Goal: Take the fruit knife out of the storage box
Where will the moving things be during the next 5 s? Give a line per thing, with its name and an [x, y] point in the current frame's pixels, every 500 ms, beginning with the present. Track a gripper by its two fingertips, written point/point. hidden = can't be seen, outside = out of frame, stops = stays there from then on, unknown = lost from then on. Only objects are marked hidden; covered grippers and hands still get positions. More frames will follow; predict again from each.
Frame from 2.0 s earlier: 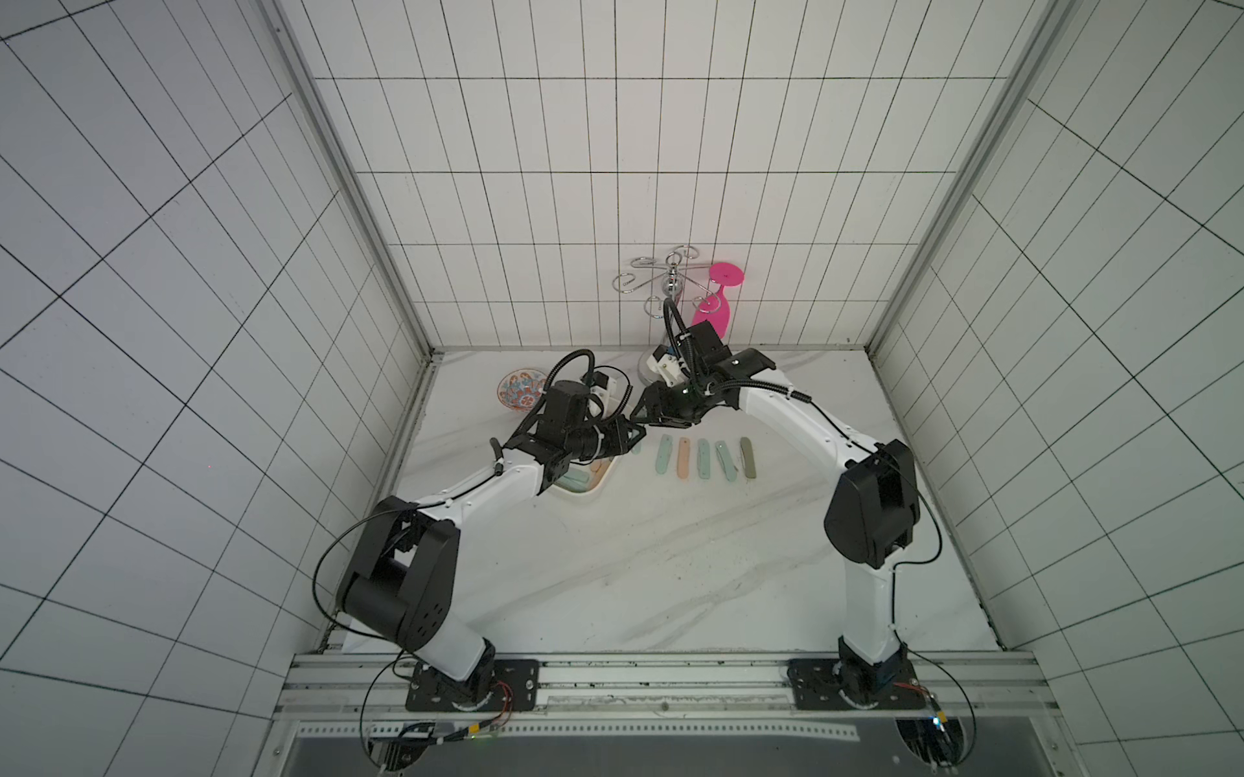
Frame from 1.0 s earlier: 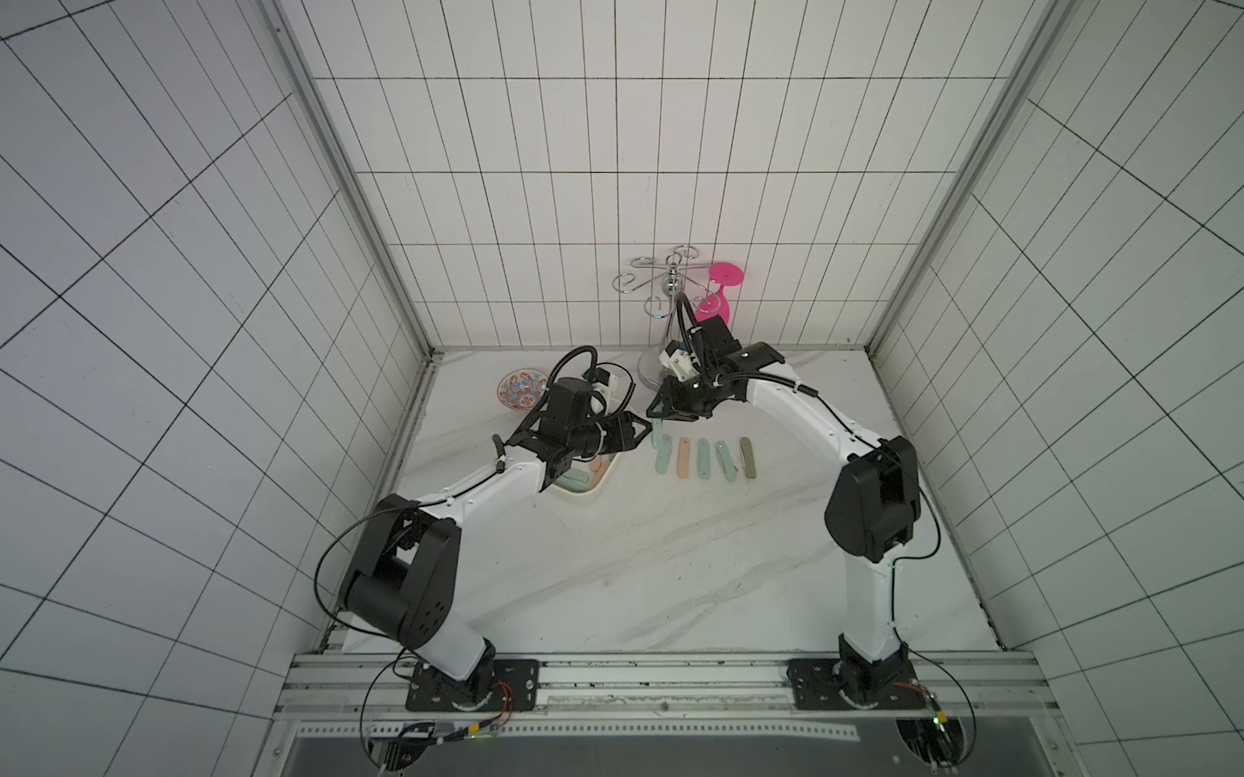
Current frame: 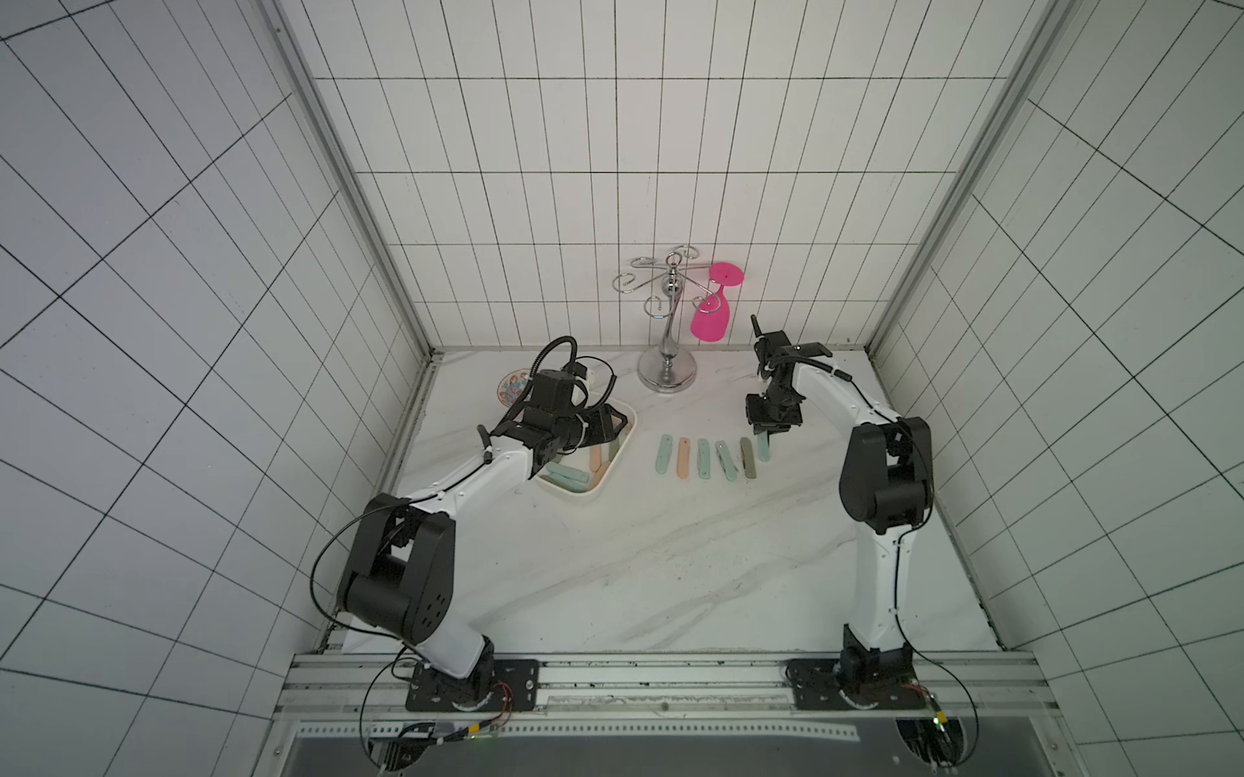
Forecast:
left gripper: [626, 422]/[610, 408] [626, 422]/[610, 408] [626, 422]/[610, 408] [623, 425]/[608, 410] [612, 438]/[599, 423] [603, 452]/[590, 439] [603, 455]/[589, 444] stops
right gripper: [756, 429]/[766, 431] [762, 445]/[774, 445] [760, 446]/[774, 446] [756, 441]/[781, 441] [736, 423]/[770, 425] [709, 411]/[744, 411] [703, 409]/[738, 410] [697, 407]/[732, 409] [692, 404]/[726, 406] [686, 404]/[719, 406] [677, 406]/[709, 410]

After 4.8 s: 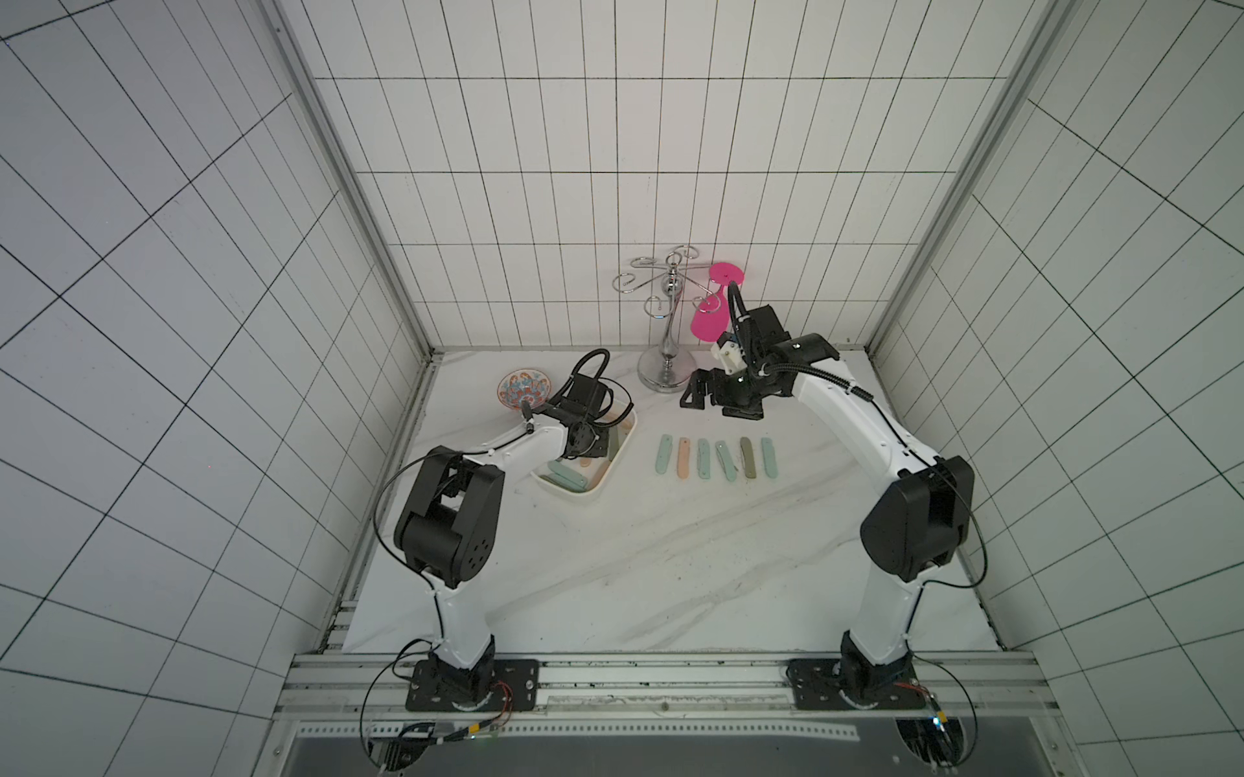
peach folding knife: [593, 455] [604, 455] [615, 455] [628, 452] [635, 451] [638, 453] [641, 456] [669, 493] [667, 507] [669, 516] [673, 517]
left gripper: [599, 455]/[591, 451] [610, 454]/[604, 449] [621, 453]/[617, 447] [635, 449]/[630, 443] [641, 446]/[637, 440] [643, 446]/[639, 440] [638, 445]/[624, 425] [620, 439]/[604, 423] stops
right gripper: [682, 406]/[715, 408] [669, 407]/[699, 413] [656, 408]/[683, 418] [643, 413]/[666, 425] [634, 422]/[653, 433] [633, 429]/[646, 436] [636, 433]/[643, 439] [661, 472]/[671, 476] [660, 485]/[669, 488] [657, 493]/[672, 496] [658, 499]/[679, 500]

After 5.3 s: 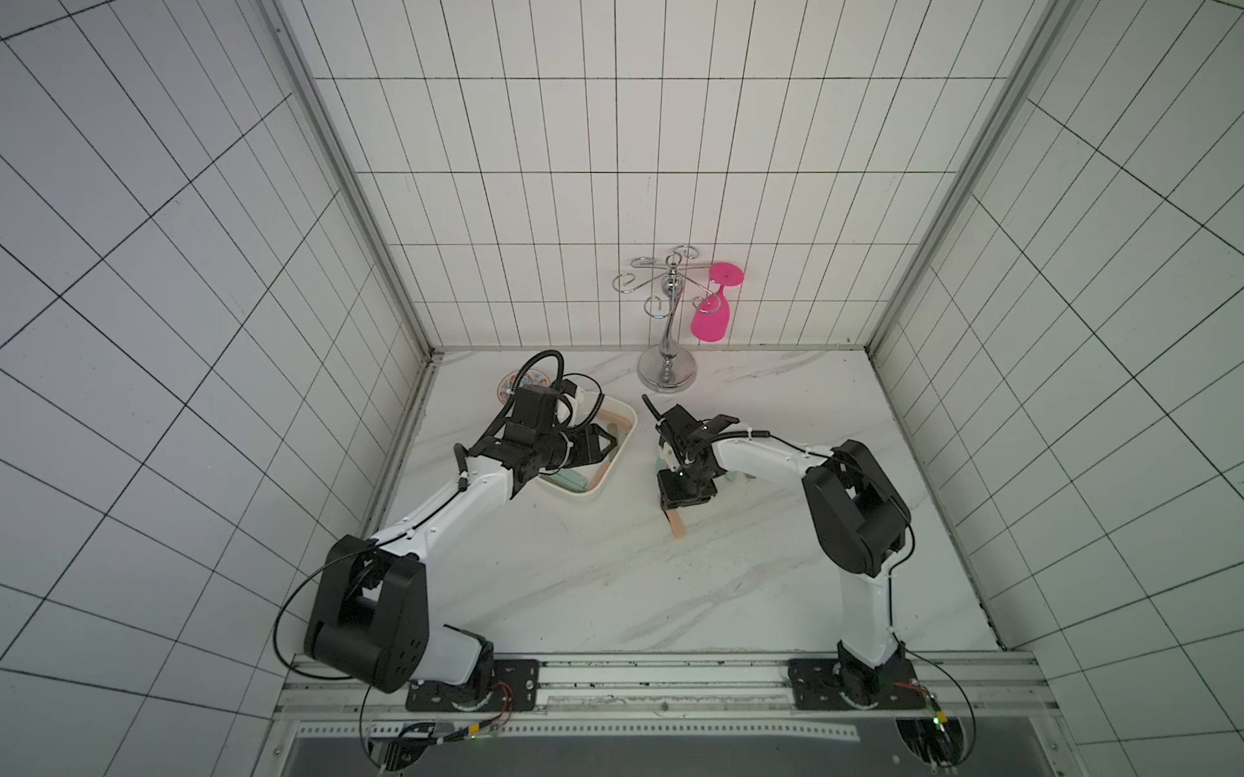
left gripper: [618, 443]/[603, 427] [615, 445]/[600, 429] [612, 447]/[597, 431] [606, 453]/[591, 437] [593, 456]/[579, 443] stops
right gripper: [663, 507]/[684, 505] [661, 507]/[681, 506] [659, 507]/[678, 507] [657, 505]/[678, 505] [659, 472]/[690, 470] [659, 453]/[692, 452] [664, 443]/[697, 444] stops

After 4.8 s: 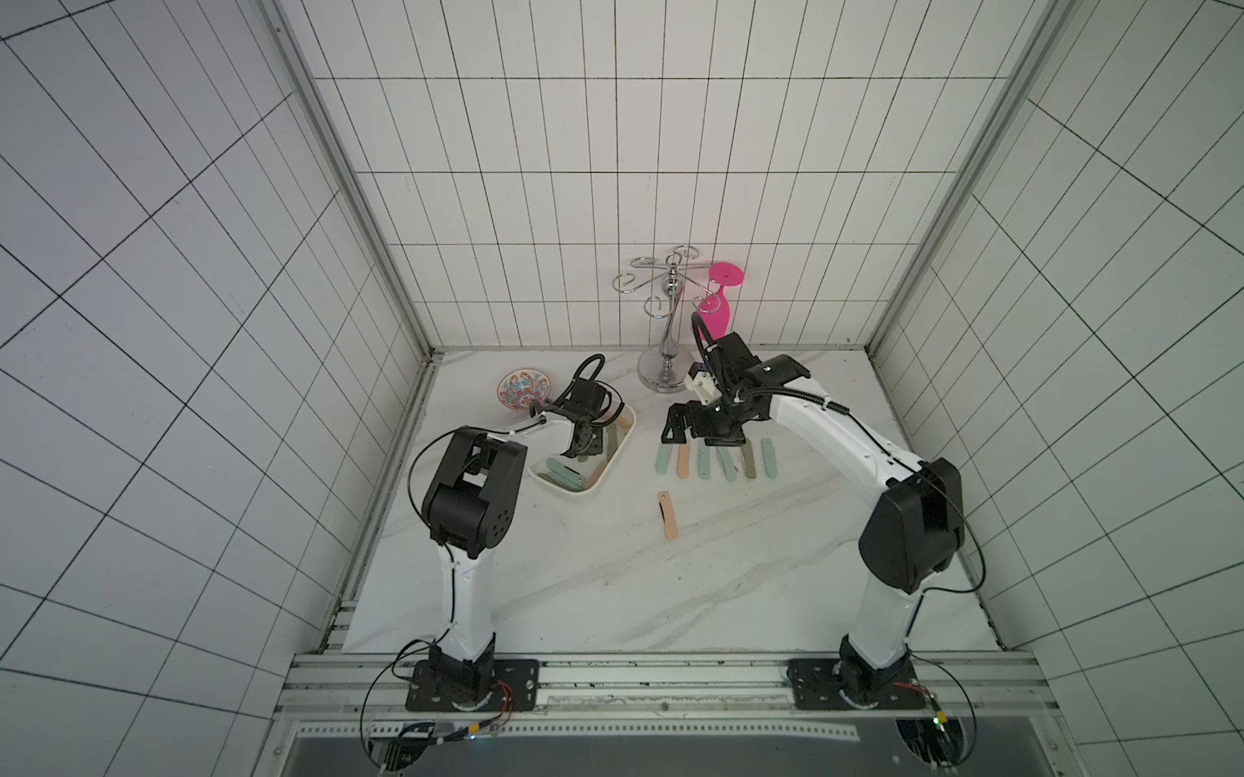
olive green folding knife: [589, 447] [585, 451] [581, 456] [587, 451] [594, 446] [599, 445] [603, 445] [604, 446] [635, 448] [678, 486] [692, 514]
left gripper: [593, 453]/[585, 449] [589, 456]/[581, 453] [587, 460]/[579, 456] [593, 452]/[586, 448] [599, 444]/[593, 439] [605, 442]/[600, 436] [610, 441]/[604, 435] [614, 440]/[602, 427] stops
right gripper: [663, 441]/[696, 443] [661, 443]/[694, 445] [655, 437]/[686, 441] [639, 425]/[667, 433] [623, 412]/[647, 425] [610, 416]/[631, 427] [601, 422]/[616, 431] [602, 423]/[612, 430] [633, 426]/[641, 432] [674, 465]/[683, 469] [686, 493]/[695, 497]

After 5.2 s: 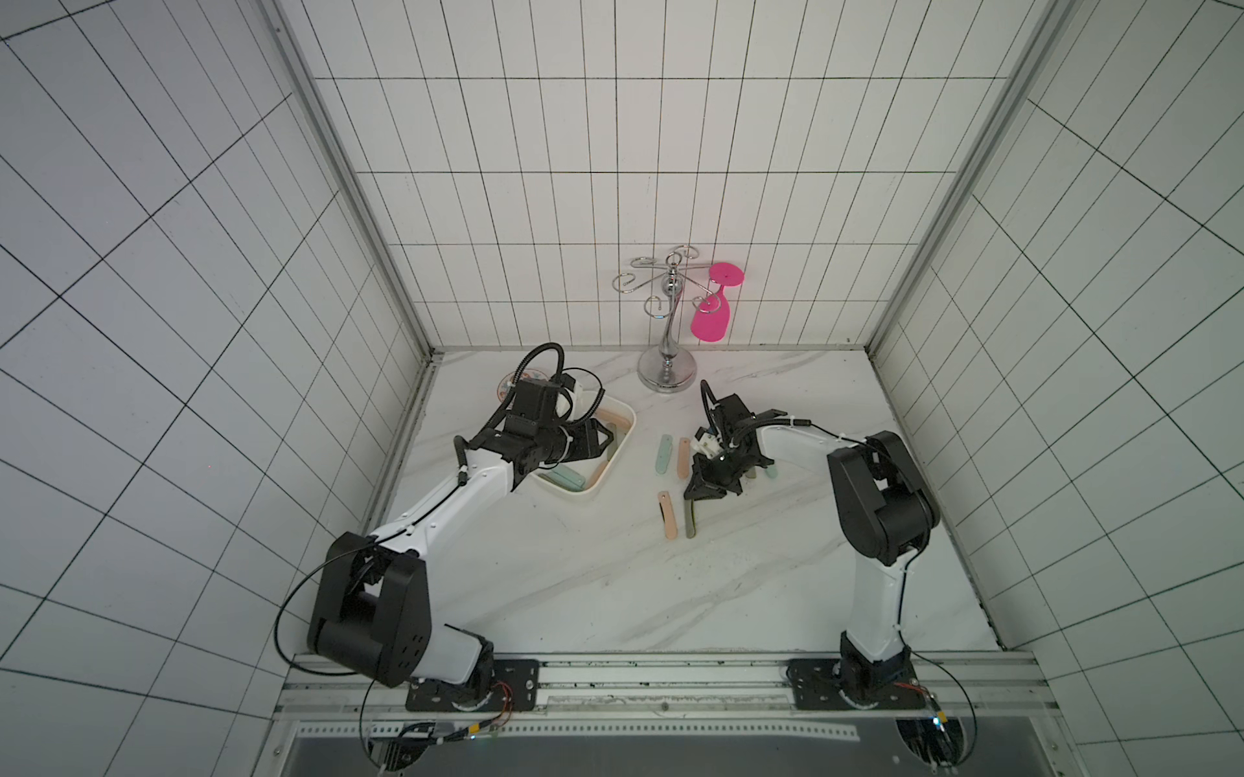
right gripper: [684, 495]/[694, 499] [681, 495]/[697, 499] [680, 495]/[701, 499] [689, 497]/[710, 500] [698, 509]/[719, 511] [697, 508]/[718, 510] [696, 507]/[717, 509] [686, 475]/[716, 475] stops

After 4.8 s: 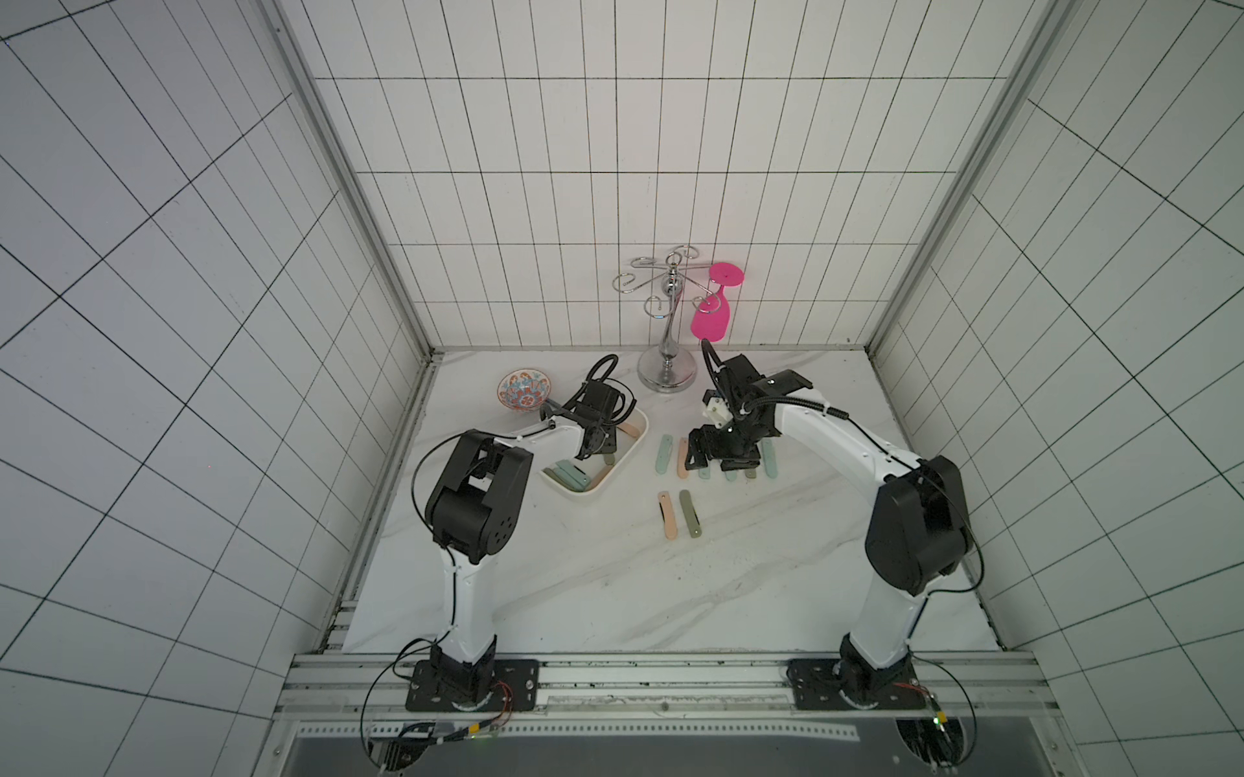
right gripper: [686, 466]/[719, 468] [686, 466]/[719, 468] [684, 466]/[717, 468] [681, 464]/[714, 466] [677, 461]/[710, 464] [671, 457]/[704, 460] [666, 455]/[699, 458] stops

